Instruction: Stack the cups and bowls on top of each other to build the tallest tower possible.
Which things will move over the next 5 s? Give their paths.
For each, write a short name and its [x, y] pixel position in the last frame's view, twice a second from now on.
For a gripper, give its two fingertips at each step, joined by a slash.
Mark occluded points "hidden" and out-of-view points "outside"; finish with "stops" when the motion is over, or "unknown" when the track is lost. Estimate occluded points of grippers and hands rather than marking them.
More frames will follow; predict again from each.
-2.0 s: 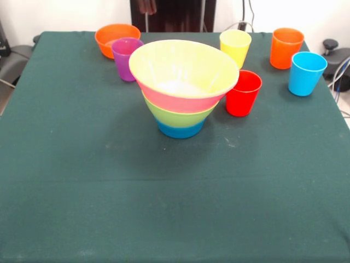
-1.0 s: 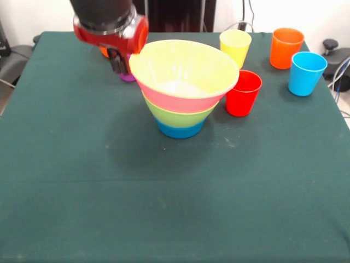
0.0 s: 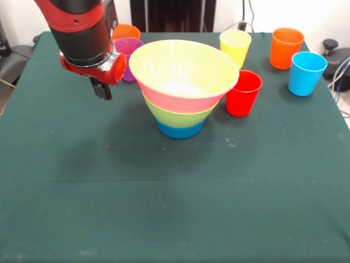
robot gripper: [101, 97]/[108, 99] [92, 100]/[98, 102] [90, 105]/[97, 108] [91, 110]/[97, 112] [91, 114]/[97, 117] [88, 118]/[94, 120] [86, 120]/[93, 122] [87, 120]/[93, 123] [85, 124]/[91, 127] [78, 130]/[84, 133] [74, 133]/[80, 136]

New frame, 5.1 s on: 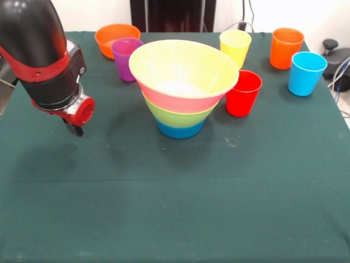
robot gripper: [73, 133]/[80, 136] [70, 136]/[77, 139] [71, 139]/[78, 141] [71, 139]/[77, 142] [71, 139]/[77, 142] [66, 127]/[73, 130] [68, 127]/[75, 130] [89, 141]/[97, 143] [106, 149]/[114, 151] [114, 152]/[122, 153] [116, 143]/[124, 145]

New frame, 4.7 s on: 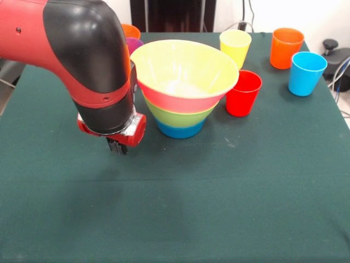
robot gripper: [115, 152]/[123, 153] [117, 138]/[125, 139] [106, 119]/[114, 121] [96, 113]/[105, 116] [93, 103]/[102, 105] [90, 86]/[99, 88] [92, 61]/[101, 63] [102, 36]/[111, 39] [134, 19]/[144, 21] [170, 6]/[180, 9] [195, 4]/[204, 6]

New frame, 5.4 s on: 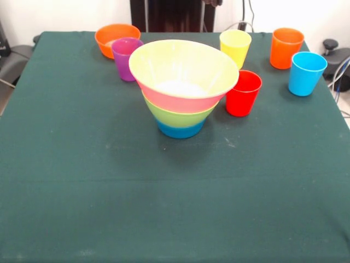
robot gripper: [207, 3]/[217, 5] [220, 6]/[230, 9] [226, 16]/[235, 18] [231, 29]/[241, 32] [248, 33]/[257, 36] [245, 33]/[253, 36] [240, 40]/[249, 42] [235, 51]/[244, 55] [231, 52]/[246, 57] [223, 49]/[254, 60] [223, 45]/[253, 56]

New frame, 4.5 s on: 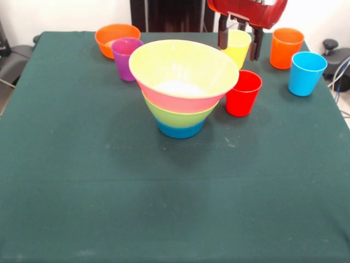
robot gripper: [223, 49]/[254, 60] [223, 45]/[253, 56] [225, 41]/[255, 53] [231, 40]/[262, 51] [234, 38]/[264, 49] [233, 36]/[263, 47] [230, 39]/[260, 51] [227, 46]/[257, 57] [226, 49]/[255, 60] [228, 47]/[258, 58] [229, 45]/[258, 56]

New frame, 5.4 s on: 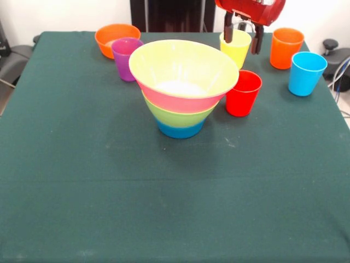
robot gripper: [227, 43]/[255, 54] [233, 35]/[260, 45] [242, 32]/[270, 43] [243, 35]/[272, 46] [241, 40]/[269, 51] [238, 46]/[265, 57] [234, 48]/[260, 59] [232, 44]/[257, 55] [232, 38]/[257, 48] [231, 33]/[255, 44] [228, 33]/[252, 44]

